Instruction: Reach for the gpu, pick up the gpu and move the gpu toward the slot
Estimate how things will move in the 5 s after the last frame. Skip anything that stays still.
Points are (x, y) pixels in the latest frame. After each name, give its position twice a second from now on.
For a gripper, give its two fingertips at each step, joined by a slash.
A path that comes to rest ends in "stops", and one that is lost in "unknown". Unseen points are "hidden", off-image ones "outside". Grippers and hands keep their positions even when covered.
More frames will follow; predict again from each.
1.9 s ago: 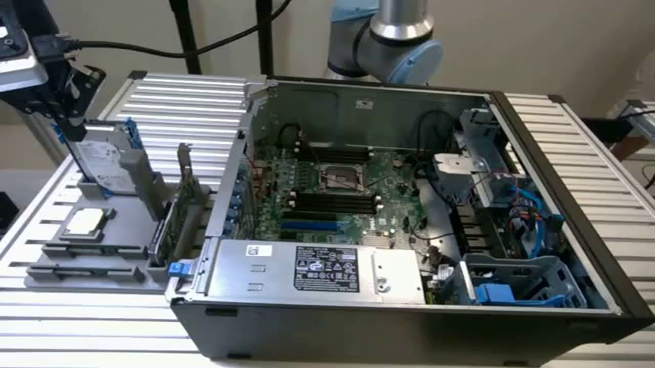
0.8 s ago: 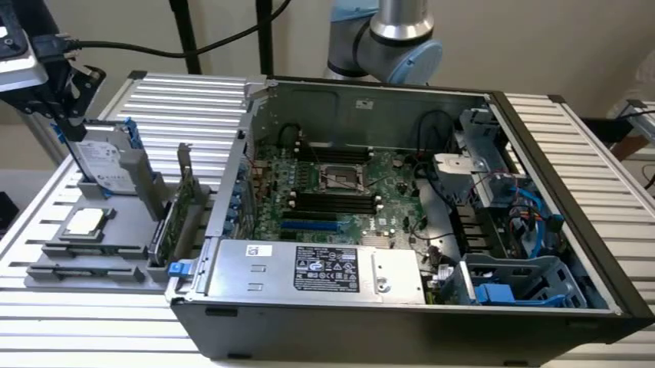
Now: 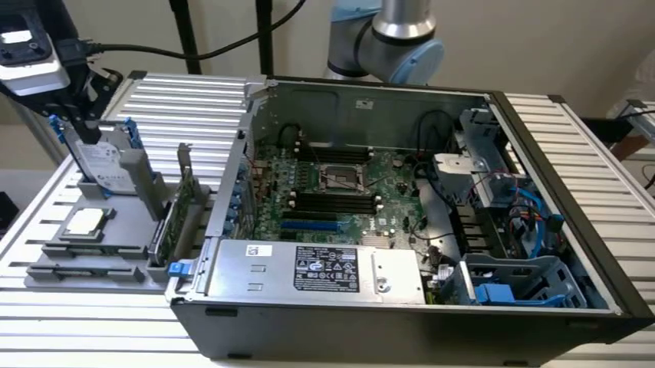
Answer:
black two-finger gripper: (87, 142)/(95, 140) (105, 145)/(114, 143) (121, 150)/(130, 148) (135, 155)/(143, 153) (146, 159)/(155, 157) (149, 163)/(156, 161) (151, 165)/(158, 163) (152, 166)/(159, 164) (152, 166)/(159, 164) (148, 166)/(163, 164) (145, 167)/(167, 165)

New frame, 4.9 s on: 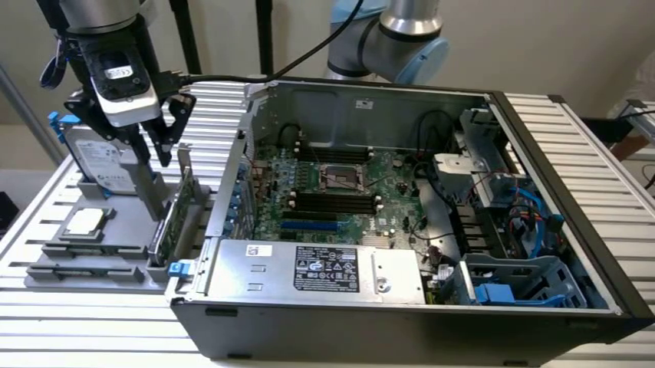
black two-finger gripper: (144, 166)/(167, 164) (147, 172)/(170, 169) (149, 178)/(172, 175) (151, 185)/(175, 182) (154, 193)/(177, 190) (157, 201)/(179, 197) (159, 208)/(182, 204) (162, 213)/(185, 209) (164, 216)/(186, 212) stops

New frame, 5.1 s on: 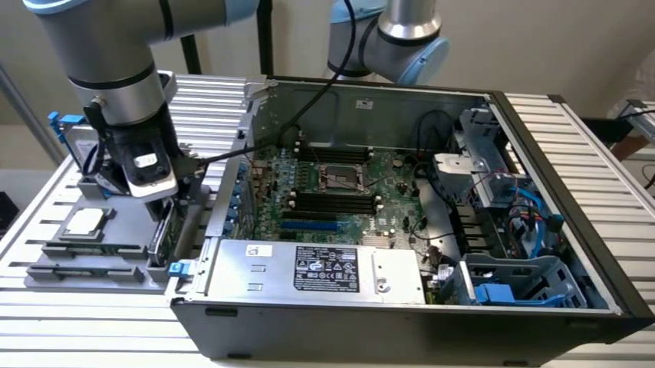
black two-finger gripper: (168, 220)/(188, 216) (169, 221)/(189, 217) (170, 222)/(189, 217) (170, 222)/(188, 219) (171, 223)/(185, 220) (171, 223)/(180, 221) (171, 223)/(179, 221) (170, 222)/(179, 220) (169, 219)/(178, 217) (166, 213)/(176, 211) (163, 206)/(172, 204)

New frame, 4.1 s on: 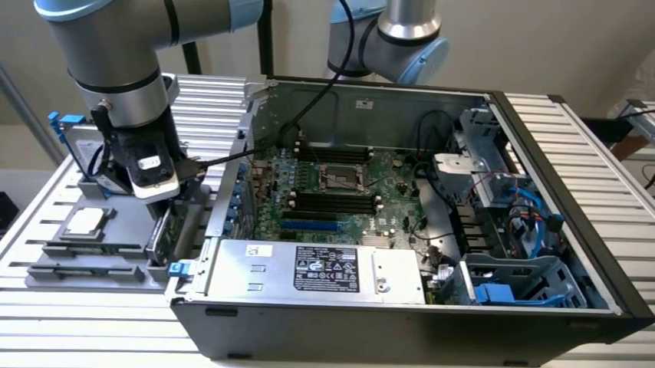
green graphics card: (170, 217) (166, 212) (163, 208) (160, 204) (156, 199) (153, 189) (150, 178) (149, 165) (157, 153) (170, 143) (187, 134)
black two-finger gripper: (169, 219)/(178, 217) (165, 212)/(175, 210) (162, 205)/(172, 203) (159, 198)/(169, 196) (155, 191)/(165, 188) (151, 180)/(162, 178) (147, 167)/(159, 165) (146, 154)/(158, 152) (153, 140)/(166, 137) (166, 128)/(180, 126) (182, 117)/(198, 116)

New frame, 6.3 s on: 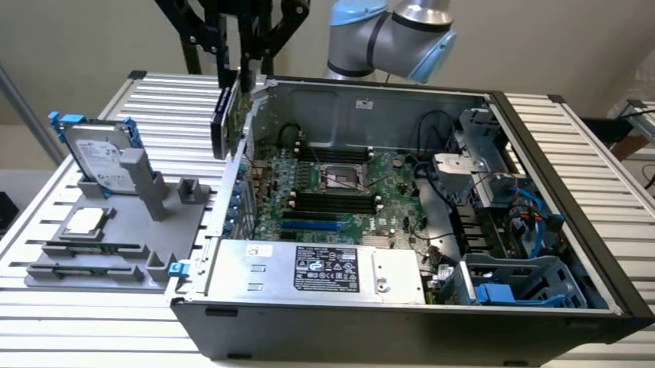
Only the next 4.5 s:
green graphics card: (231, 110) (254, 107) (276, 103) (300, 106) (322, 110) (340, 115) (352, 119) (362, 123) (372, 127) (380, 131)
black two-finger gripper: (226, 90)/(246, 91) (248, 89)/(268, 91) (270, 88)/(291, 91) (293, 90)/(313, 93) (314, 94)/(334, 97) (333, 99)/(352, 103) (344, 104)/(362, 108) (353, 108)/(371, 112) (362, 112)/(380, 116) (369, 116)/(387, 120)

